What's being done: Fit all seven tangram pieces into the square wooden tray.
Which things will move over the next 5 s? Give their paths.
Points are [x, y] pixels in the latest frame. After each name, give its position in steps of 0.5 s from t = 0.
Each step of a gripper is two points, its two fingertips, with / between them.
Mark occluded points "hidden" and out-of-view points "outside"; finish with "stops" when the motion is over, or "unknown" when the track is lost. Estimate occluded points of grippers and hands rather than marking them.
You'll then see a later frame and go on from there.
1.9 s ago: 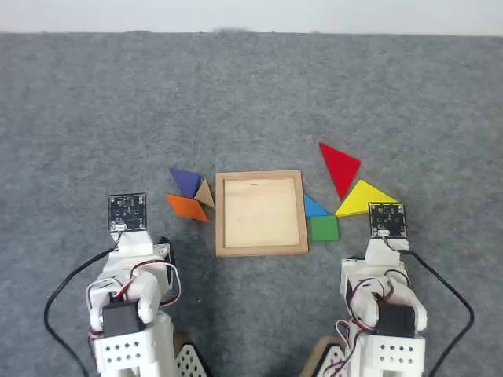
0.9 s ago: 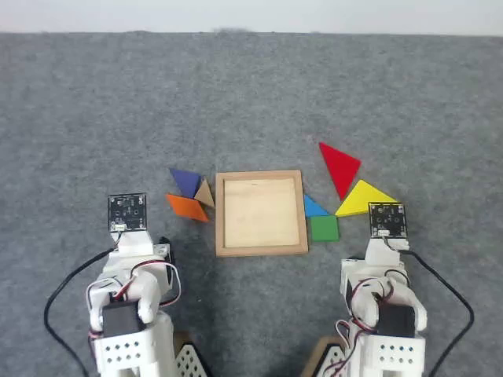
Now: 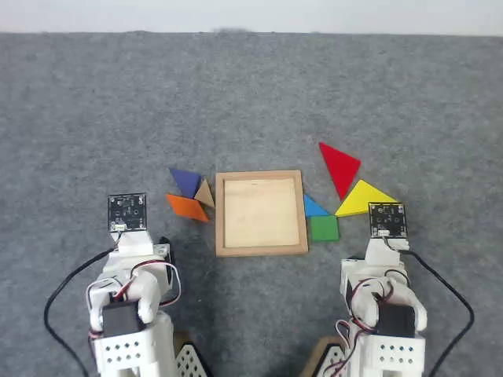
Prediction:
red large triangle: [340, 167] [340, 167] [340, 167] [340, 167] [340, 167] [340, 167] [340, 167] [340, 167] [343, 167] [345, 169] [354, 178]
left gripper: [163, 239]/[141, 242] [174, 240]/[152, 242] [184, 241]/[162, 241] [194, 242]/[173, 241] [199, 243]/[177, 242] stops
right gripper: [355, 258]/[374, 256] [355, 253]/[374, 250] [355, 248]/[373, 244] [355, 243]/[373, 238] [354, 189]/[374, 182] [340, 165]/[361, 156] [330, 164]/[352, 154] [328, 164]/[351, 153] [331, 165]/[351, 155] [333, 166]/[354, 157] [343, 171]/[364, 166]

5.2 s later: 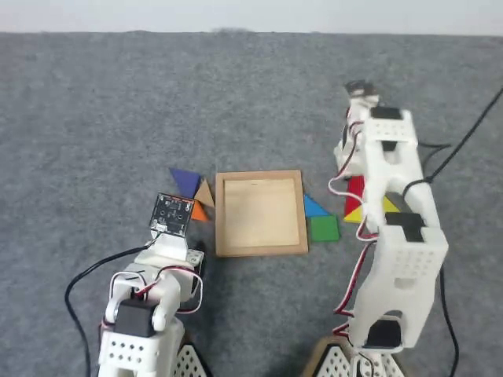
yellow large triangle: [376, 207] [380, 214] [384, 218] stops
right gripper: [349, 174]/[370, 171] [348, 186]/[373, 183] [352, 185]/[377, 177] [353, 178]/[377, 168] [352, 175]/[375, 164] [349, 180]/[371, 168] [346, 186]/[369, 174] [347, 185]/[369, 174] [351, 186]/[374, 178] [352, 189]/[377, 182] [353, 189]/[377, 182]

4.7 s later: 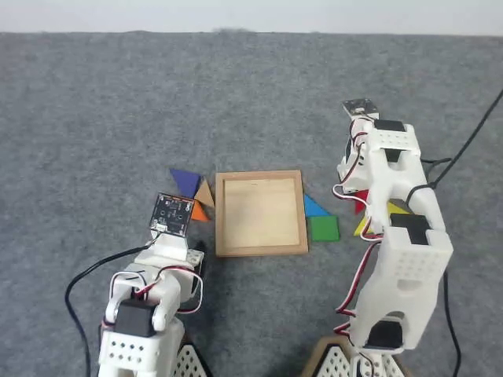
red large triangle: [366, 181] [367, 181] [367, 181] [367, 181] [367, 181] [367, 181] [367, 181] [340, 185] [307, 189] [273, 193] [260, 200]
right gripper: [351, 189]/[376, 182] [354, 189]/[378, 181] [352, 187]/[377, 178] [351, 185]/[376, 174] [351, 185]/[376, 174] [353, 184]/[377, 174] [354, 183]/[377, 174] [328, 187]/[351, 178] [295, 193]/[317, 183] [263, 198]/[284, 188] [248, 204]/[269, 194]

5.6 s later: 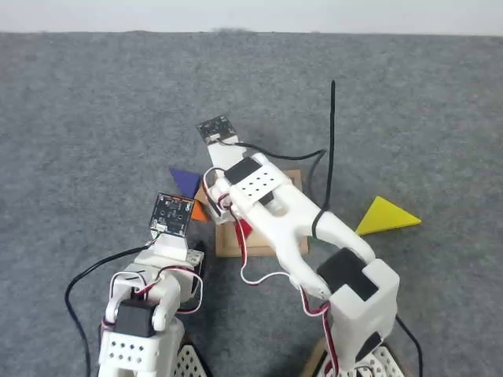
red large triangle: [243, 209] [244, 212] [244, 212] [244, 212] [238, 211] [233, 210] [233, 210] [233, 210] [244, 210] [251, 210] [251, 210]
square wooden tray: [261, 213] [261, 213] [261, 213] [261, 213] [260, 213] [259, 213] [259, 213] [259, 213] [269, 212] [276, 212] [276, 212]
light blue small triangle: hidden hidden hidden hidden hidden [314, 208] hidden hidden hidden hidden [329, 208]
green square: hidden [324, 229] hidden hidden hidden hidden hidden hidden [334, 229] stops
right gripper: [230, 212]/[251, 202] [231, 206]/[254, 196] [280, 210]/[297, 203] [260, 222]/[276, 214] [249, 224]/[264, 214] [246, 222]/[261, 213] [272, 210]/[287, 203] [283, 209]/[298, 203] [293, 208]/[307, 204] [321, 207]/[337, 205] [357, 207]/[376, 208]

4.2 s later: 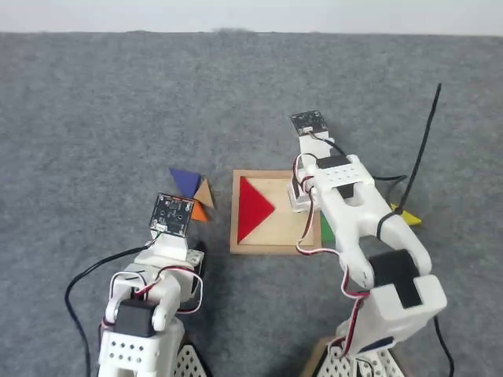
yellow large triangle: [384, 218] [384, 218] [384, 218] [384, 218] [384, 217] [384, 215] [383, 214] [375, 194] [316, 183] [300, 183] [284, 184]
right gripper: [299, 207]/[314, 203] [335, 207]/[353, 206] [371, 207]/[392, 210] [370, 199]/[392, 216] [370, 196]/[392, 219] [370, 193]/[391, 221] [373, 196]/[391, 221] [362, 177]/[385, 200] [302, 179]/[328, 177] [291, 188]/[306, 175] [281, 196]/[284, 173]

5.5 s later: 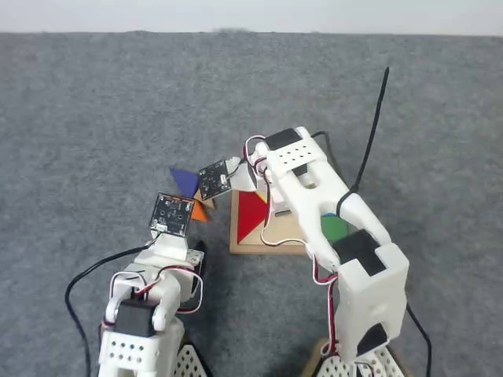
left gripper: [200, 243]/[179, 242] [200, 243]/[179, 242] [200, 243]/[179, 242] [200, 243]/[179, 242] [200, 243]/[179, 242] [200, 243]/[179, 242] [200, 243]/[179, 242] [180, 240]/[160, 238] [153, 234]/[134, 232] [157, 221]/[132, 218] [182, 206]/[147, 203]
right gripper: [279, 200]/[273, 174] [280, 199]/[274, 170] [280, 181]/[278, 159] [275, 168]/[288, 153] [274, 176]/[285, 167] [271, 191]/[282, 183] [281, 186]/[292, 178] [312, 206]/[325, 199] [333, 233]/[346, 228] [332, 237]/[346, 232] [332, 238]/[347, 233]

